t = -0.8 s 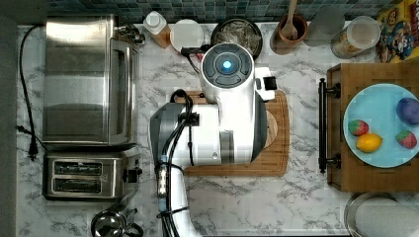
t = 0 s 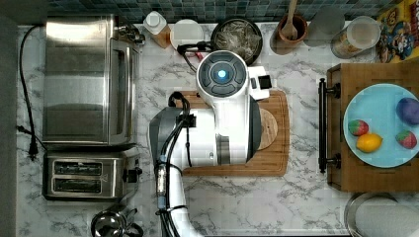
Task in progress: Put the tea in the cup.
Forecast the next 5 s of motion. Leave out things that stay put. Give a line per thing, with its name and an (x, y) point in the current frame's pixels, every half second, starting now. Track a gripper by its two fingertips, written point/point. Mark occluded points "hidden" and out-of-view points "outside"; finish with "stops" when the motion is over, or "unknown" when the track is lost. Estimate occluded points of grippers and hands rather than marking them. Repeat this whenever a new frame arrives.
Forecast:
gripper: (228, 103)/(223, 99) (211, 118)/(206, 116) (199, 139)/(194, 138) (200, 139)/(188, 136) (208, 135)/(181, 126) stops

